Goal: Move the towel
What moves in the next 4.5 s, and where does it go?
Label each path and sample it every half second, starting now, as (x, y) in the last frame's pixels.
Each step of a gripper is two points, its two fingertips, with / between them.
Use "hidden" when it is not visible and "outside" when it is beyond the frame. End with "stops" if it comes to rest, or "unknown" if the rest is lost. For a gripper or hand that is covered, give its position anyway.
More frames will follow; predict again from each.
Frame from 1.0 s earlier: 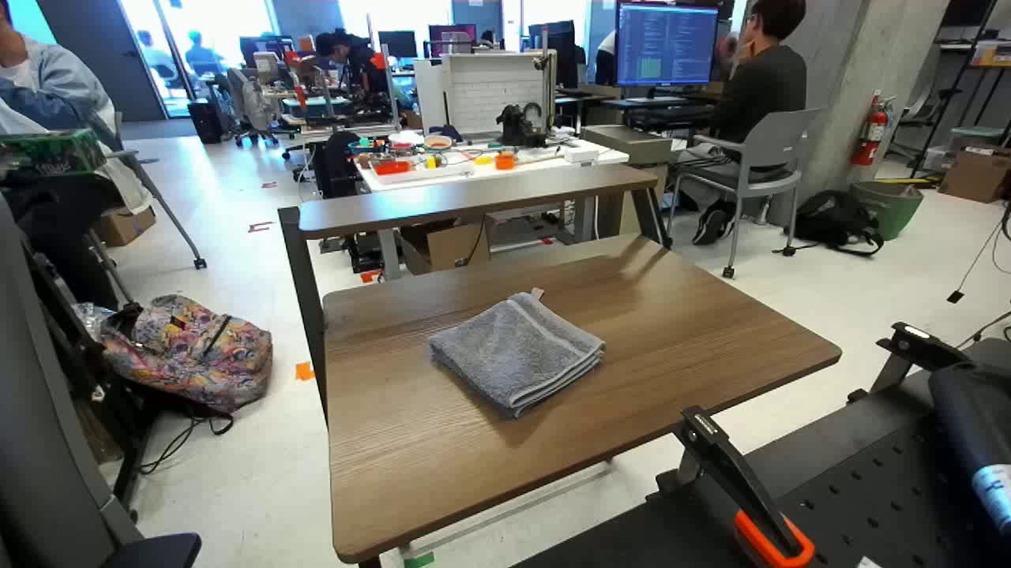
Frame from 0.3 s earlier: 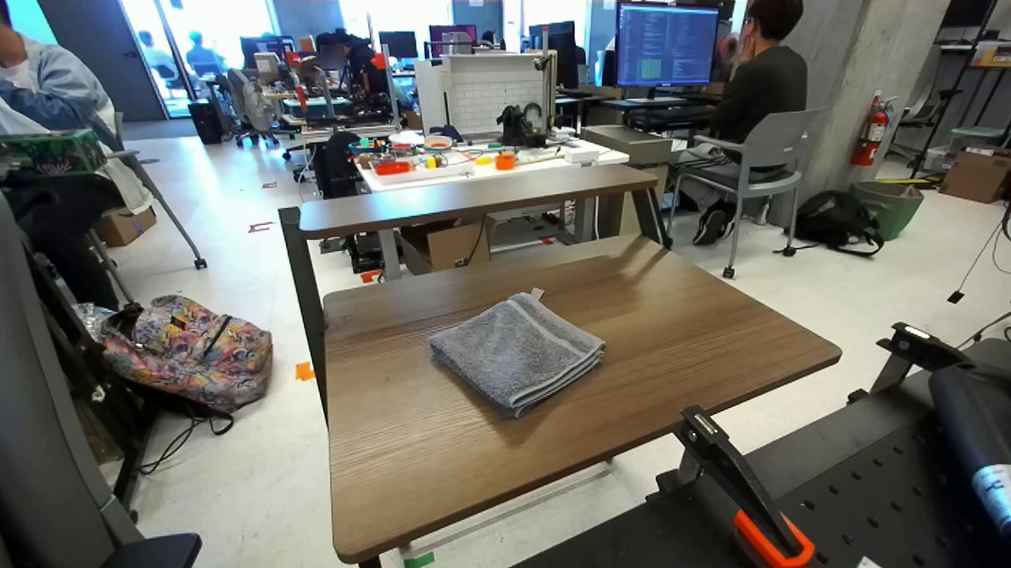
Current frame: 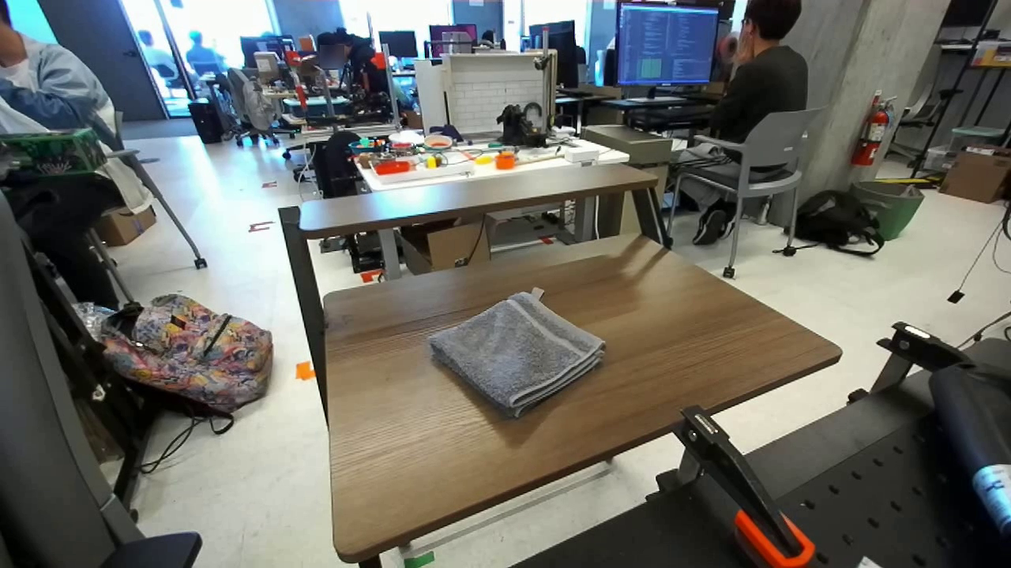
folded grey towel: (517, 352) (517, 352) (517, 352) (517, 352) (517, 352) (523, 351) (562, 336) (609, 319) (655, 304) (692, 292)
gripper: outside (710, 117)/(607, 127) (597, 223)/(516, 235) (564, 305)/(497, 321) (542, 331)/(477, 348) (543, 335)/(479, 352) (572, 325)/(512, 339) (630, 316)/(574, 328) (685, 298)/(629, 304) (711, 280)/(654, 284)

